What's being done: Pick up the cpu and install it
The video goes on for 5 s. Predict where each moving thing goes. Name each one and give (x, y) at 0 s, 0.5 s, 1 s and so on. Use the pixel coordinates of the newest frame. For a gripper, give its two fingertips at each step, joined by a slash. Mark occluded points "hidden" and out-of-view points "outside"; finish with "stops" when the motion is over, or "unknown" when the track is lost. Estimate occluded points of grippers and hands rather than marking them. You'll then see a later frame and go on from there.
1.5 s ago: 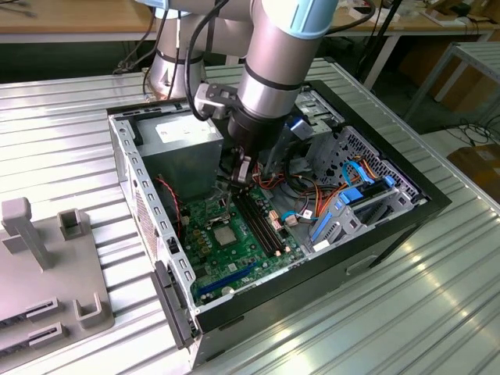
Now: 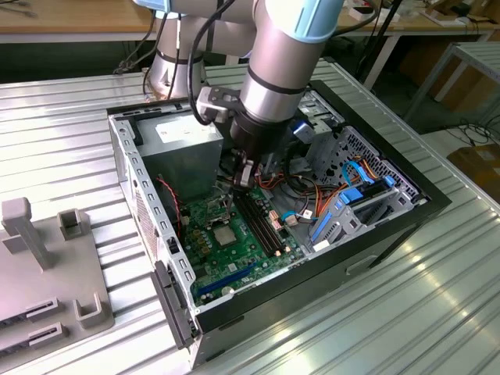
metal CPU socket load plate: (218, 209) (218, 209) (218, 210) (219, 210) (220, 216) (222, 227) (223, 235) stops
gripper: (236, 193)/(236, 194) (237, 195)/(237, 195) (237, 196)/(237, 196) (237, 196)/(237, 196) (238, 197)/(238, 197) (239, 200)/(239, 200) (240, 201)/(240, 201) (240, 201)/(240, 202) (241, 201)/(240, 202) (242, 201)/(242, 201) (245, 200)/(245, 200)

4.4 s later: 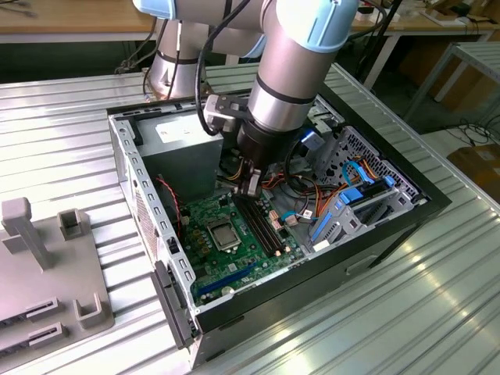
gripper: (242, 201)/(242, 201) (245, 200)/(245, 200) (247, 199)/(247, 200) (248, 199)/(248, 199) (248, 199)/(248, 199) (249, 199)/(248, 199) (250, 195)/(250, 195) (247, 192)/(247, 193) (245, 192)/(245, 192) (240, 189)/(240, 189) (234, 190)/(234, 191)

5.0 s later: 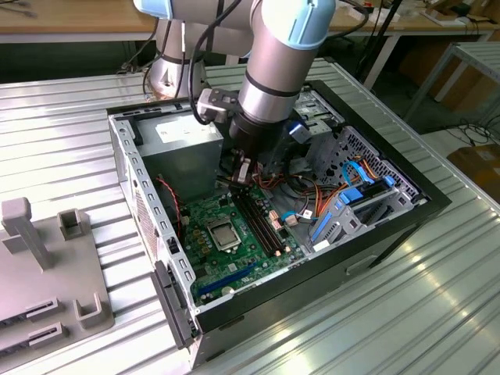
gripper: (234, 190)/(234, 191) (235, 192)/(235, 193) (238, 196)/(238, 196) (240, 201)/(240, 201) (242, 204)/(242, 205) stops

